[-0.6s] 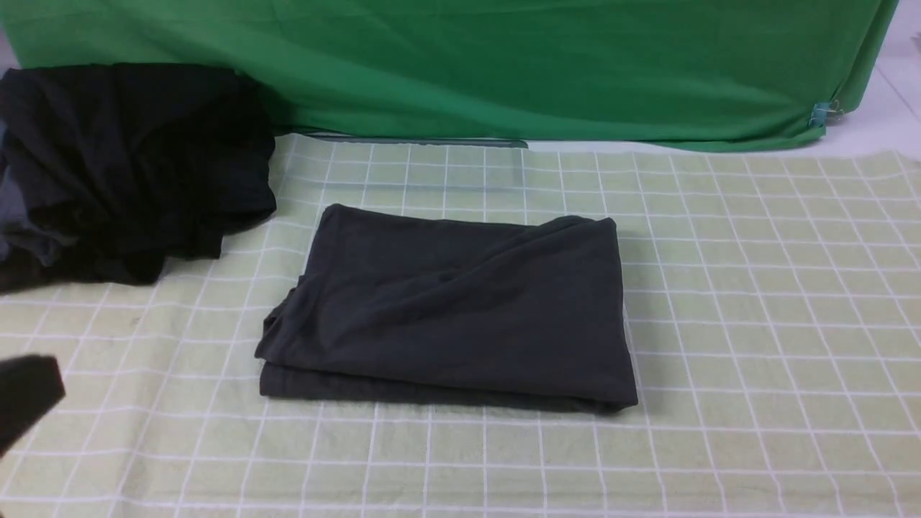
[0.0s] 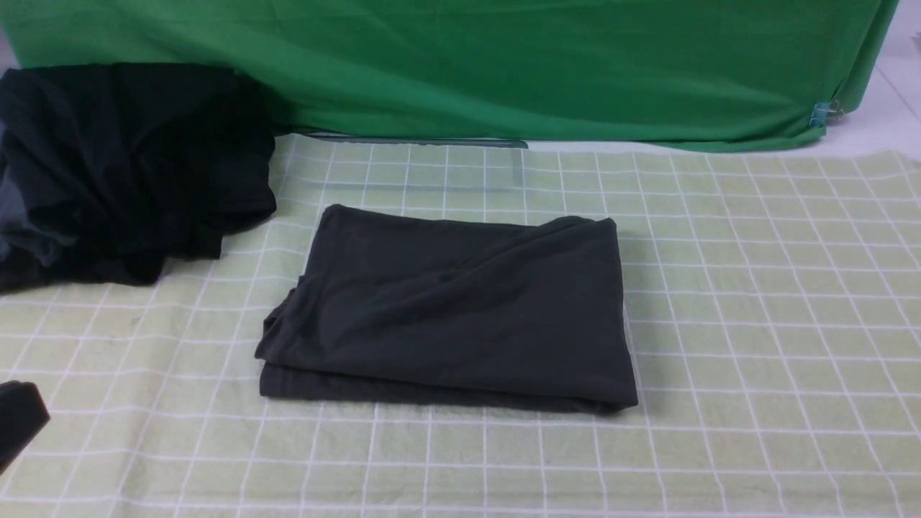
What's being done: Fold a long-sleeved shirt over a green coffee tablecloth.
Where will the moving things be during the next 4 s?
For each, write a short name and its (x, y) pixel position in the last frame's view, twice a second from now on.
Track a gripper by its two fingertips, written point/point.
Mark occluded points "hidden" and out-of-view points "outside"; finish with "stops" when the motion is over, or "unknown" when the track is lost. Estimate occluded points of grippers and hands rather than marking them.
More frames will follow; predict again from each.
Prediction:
robot's left gripper: (16, 401)/(17, 401) (12, 400)/(12, 400) outside outside/(1, 467) stops

